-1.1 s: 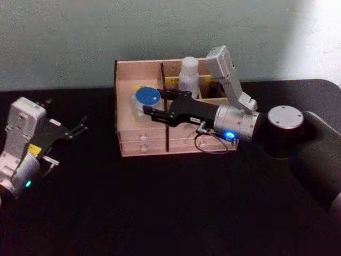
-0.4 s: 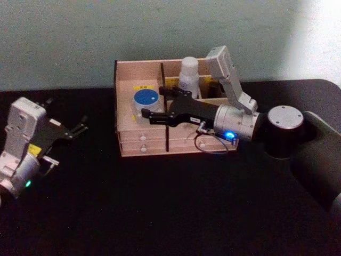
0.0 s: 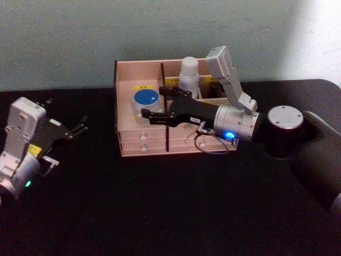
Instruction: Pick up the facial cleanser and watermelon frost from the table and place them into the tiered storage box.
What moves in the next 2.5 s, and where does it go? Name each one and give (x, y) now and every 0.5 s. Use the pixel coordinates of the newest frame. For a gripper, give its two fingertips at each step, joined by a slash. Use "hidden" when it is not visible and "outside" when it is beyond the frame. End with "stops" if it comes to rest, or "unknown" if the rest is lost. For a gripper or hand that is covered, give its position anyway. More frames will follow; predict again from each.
robot's right gripper: (143, 110)/(161, 89) (153, 99)/(172, 75) (202, 106)/(223, 81) (268, 101)/(300, 85) (273, 115)/(307, 105) (267, 118)/(299, 108)

